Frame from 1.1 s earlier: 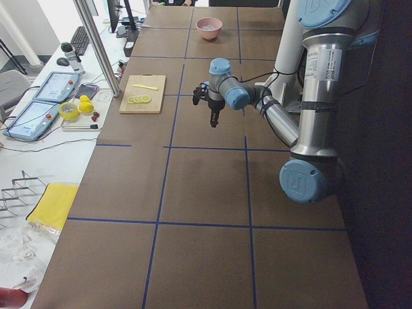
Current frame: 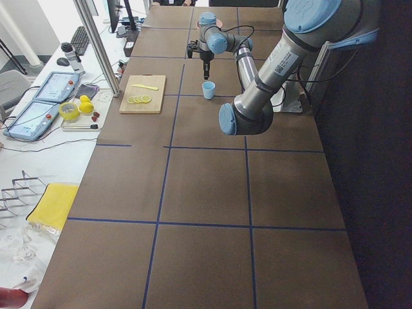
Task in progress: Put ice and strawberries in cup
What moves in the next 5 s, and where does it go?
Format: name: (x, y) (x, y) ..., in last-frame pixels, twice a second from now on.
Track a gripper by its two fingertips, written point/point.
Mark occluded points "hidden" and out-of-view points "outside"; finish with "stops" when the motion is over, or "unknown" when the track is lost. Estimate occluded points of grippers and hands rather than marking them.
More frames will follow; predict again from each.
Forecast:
robot's left gripper: (207, 80)/(207, 77) (210, 81)/(210, 77) (211, 81)/(211, 76) (211, 81)/(211, 72) (207, 89)/(210, 79) (191, 113)/(199, 101) (174, 153)/(184, 138) (173, 197)/(184, 177) (184, 226)/(193, 202) (185, 230)/(194, 206) (186, 236)/(195, 212)

